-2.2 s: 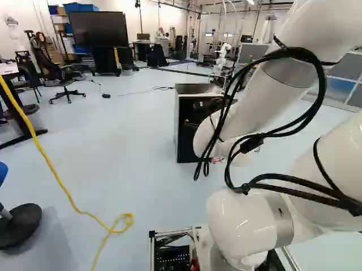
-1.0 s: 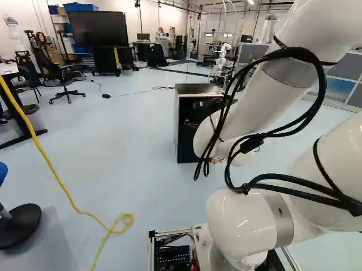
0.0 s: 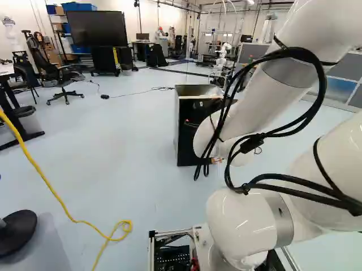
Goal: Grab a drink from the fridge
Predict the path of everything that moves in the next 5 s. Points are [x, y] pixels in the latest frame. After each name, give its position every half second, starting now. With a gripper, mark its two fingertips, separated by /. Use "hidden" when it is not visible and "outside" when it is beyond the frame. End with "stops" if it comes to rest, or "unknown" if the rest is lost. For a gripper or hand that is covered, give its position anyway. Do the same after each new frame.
black mini fridge door: [203, 131] [203, 133] [205, 136] [206, 138] [209, 141] stops
robot's right gripper: [187, 122]/[212, 121] [187, 122]/[212, 121] [187, 122]/[212, 121] [187, 122]/[212, 121] [187, 122]/[212, 121] [187, 122]/[212, 121] [186, 121]/[210, 120] [181, 116]/[205, 116] [177, 112]/[201, 113] [175, 112]/[198, 115] [174, 112]/[196, 116]

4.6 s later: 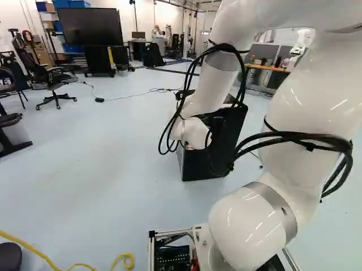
black mini fridge door: [210, 142] [210, 142] [210, 142] [210, 142] [210, 142] [210, 142] [210, 142] [210, 142] [211, 143] [213, 147] [216, 151]
robot's right gripper: [174, 112]/[197, 115] [174, 112]/[196, 116] [174, 112]/[195, 117] [176, 111]/[196, 117] [180, 111]/[198, 118] [182, 109]/[199, 118] [184, 110]/[201, 118] [186, 111]/[203, 120] [189, 112]/[206, 121] [192, 116]/[210, 125] [198, 121]/[217, 129]

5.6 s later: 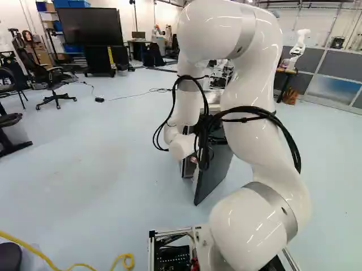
black mini fridge door: [219, 154] [226, 157] [231, 159] [236, 160] [242, 162] [250, 162] [258, 162] [265, 161] [268, 160] stops
red drink can: hidden hidden hidden hidden hidden [236, 178] [247, 177] [257, 177] [263, 177] stops
robot's right gripper: [207, 127]/[227, 136] [215, 132]/[237, 141] [226, 136]/[251, 146] [239, 140]/[268, 152] [252, 143]/[281, 158] [266, 146]/[295, 164] [281, 148]/[307, 168] [295, 149]/[319, 172] [305, 149]/[327, 173] [300, 152]/[325, 175] [283, 150]/[313, 170]

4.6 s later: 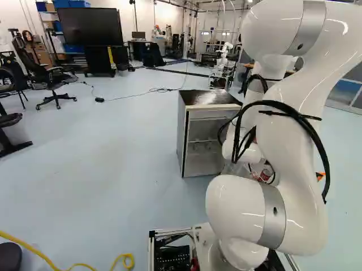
red drink can: [264, 177] [264, 177] [264, 177] [264, 177] [264, 177] [264, 177] [268, 176] [273, 176] stops
robot's right gripper: [298, 152]/[324, 175] [279, 150]/[310, 169] [267, 148]/[299, 165] [268, 145]/[299, 162] [272, 138]/[300, 153] [279, 134]/[306, 150] [286, 131]/[311, 148] [293, 130]/[316, 147] [289, 132]/[314, 149] [274, 130]/[300, 144] [254, 126]/[280, 137]

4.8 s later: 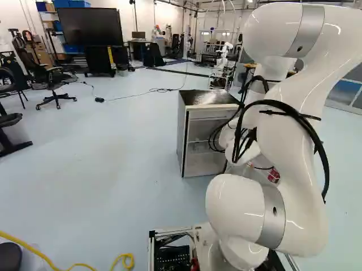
robot's right gripper: [262, 128]/[289, 140] [242, 125]/[268, 134] [227, 126]/[252, 132] [219, 130]/[243, 135] [217, 135]/[240, 139] [218, 136]/[240, 141] [223, 136]/[245, 142] [229, 135]/[251, 142] [237, 135]/[260, 143] [245, 136]/[268, 145] [251, 137]/[274, 148]

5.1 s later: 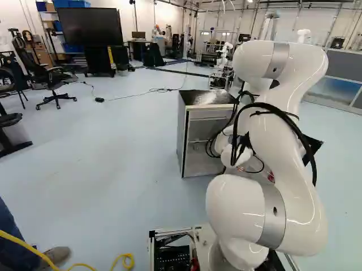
robot's right gripper: [252, 137]/[275, 148] [253, 136]/[274, 150] [251, 135]/[272, 149] [250, 133]/[270, 147] [250, 132]/[270, 146] [250, 135]/[269, 149] [248, 139]/[267, 153] [247, 142]/[265, 157] [245, 146]/[263, 161] stops

